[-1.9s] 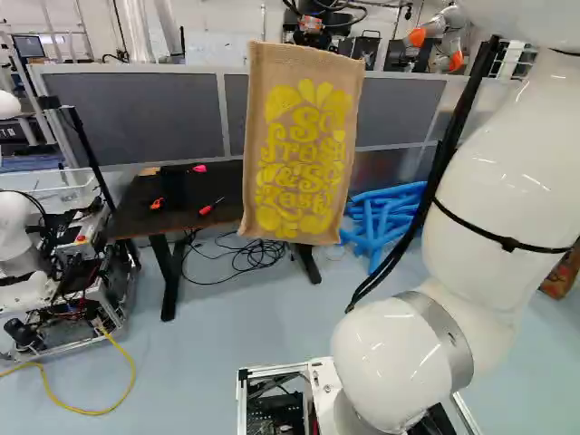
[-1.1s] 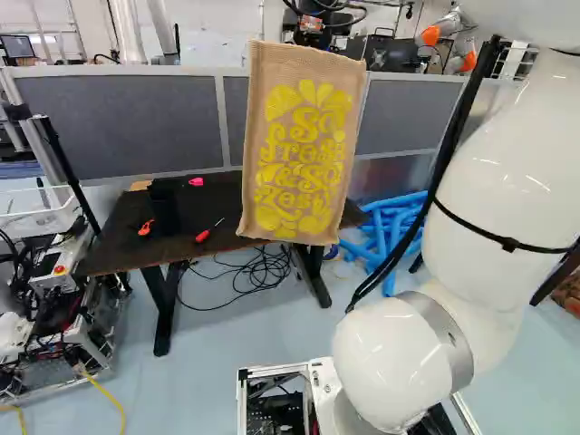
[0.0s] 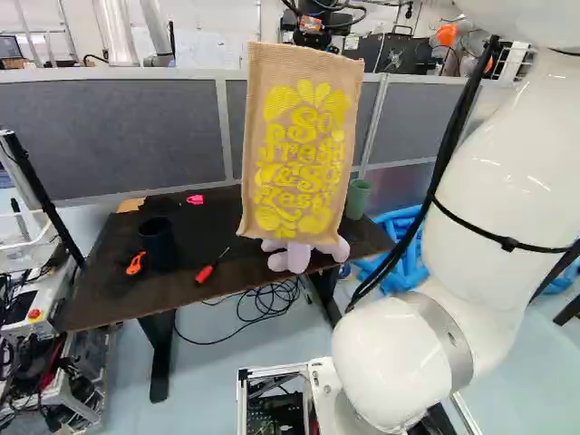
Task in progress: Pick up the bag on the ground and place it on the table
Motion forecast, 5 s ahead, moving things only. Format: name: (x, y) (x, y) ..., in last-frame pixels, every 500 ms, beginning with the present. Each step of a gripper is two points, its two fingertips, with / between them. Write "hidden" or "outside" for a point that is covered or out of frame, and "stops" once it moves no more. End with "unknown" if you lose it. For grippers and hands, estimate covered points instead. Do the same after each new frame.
burlap tote bag with yellow lemon print: (298, 142) (298, 142) (296, 139) (290, 134) (287, 131) (283, 129) (278, 126) (276, 123) (278, 119) (281, 115) (284, 113)
robot's right gripper: (300, 122)/(302, 122) (300, 121)/(302, 121) (298, 119)/(300, 119) (294, 115)/(296, 115) (292, 113)/(293, 113) (290, 110)/(291, 110) (288, 108)/(289, 108) stops

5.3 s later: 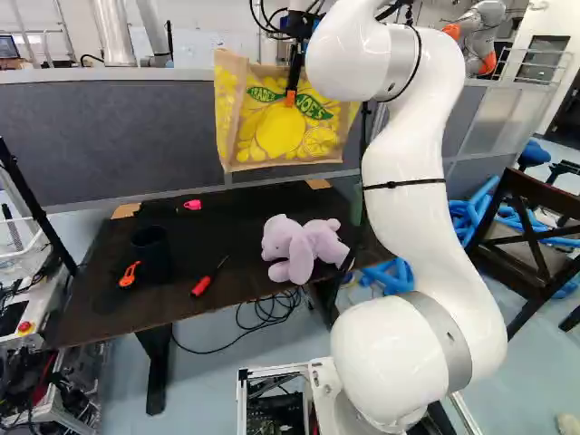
burlap tote bag with yellow lemon print: (285, 112) (285, 112) (285, 112) (285, 120) (287, 132) (290, 145) (290, 157) (290, 168) (290, 177) stops
robot's right gripper: (287, 107)/(287, 107) (287, 107)/(287, 107) (287, 107)/(287, 107) (286, 113)/(287, 113) (287, 124)/(288, 124) (291, 135)/(291, 135) (294, 144)/(294, 145) (291, 156)/(291, 156) (290, 165)/(290, 165) (288, 170)/(288, 171) (287, 170)/(287, 171)

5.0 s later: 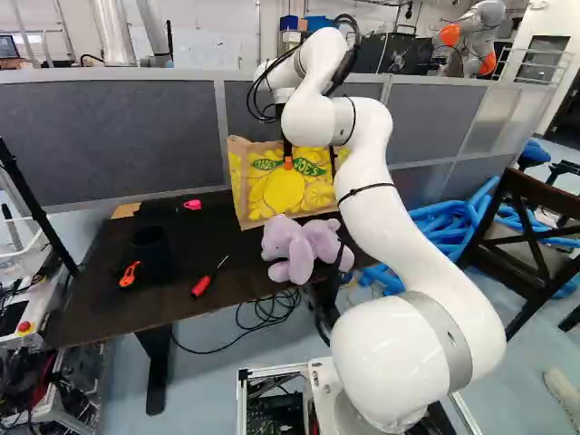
robot's right gripper: (287, 170)/(287, 171) (285, 169)/(285, 169) (284, 167)/(285, 169) (283, 161)/(286, 169) (283, 154)/(287, 163) (284, 147)/(289, 155) (285, 137)/(290, 146) (285, 128)/(290, 138) stops

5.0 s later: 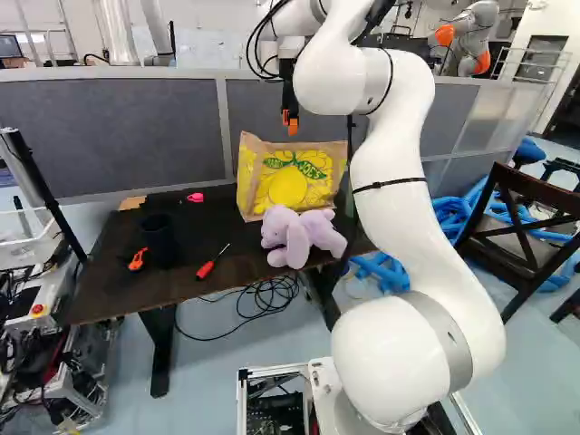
burlap tote bag with yellow lemon print: (291, 177) (289, 168) (286, 159) (284, 153) stops
robot's right gripper: (285, 126)/(290, 136) (285, 126)/(290, 136) (285, 126)/(290, 136) (285, 126)/(290, 136) (285, 126)/(290, 136) (285, 126)/(290, 136) (284, 127)/(292, 138) (283, 128)/(294, 142) (282, 131)/(297, 148) (282, 136)/(301, 156) (283, 142)/(307, 164)

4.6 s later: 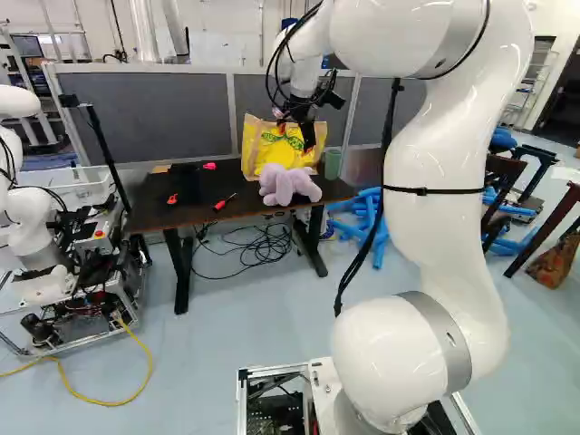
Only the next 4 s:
robot's right gripper: (282, 137)/(302, 157) (283, 144)/(308, 165) (286, 154)/(315, 173) (289, 166)/(322, 179) (293, 177)/(329, 185) (297, 186)/(334, 189) (299, 193)/(338, 192) (300, 195)/(339, 194) unknown

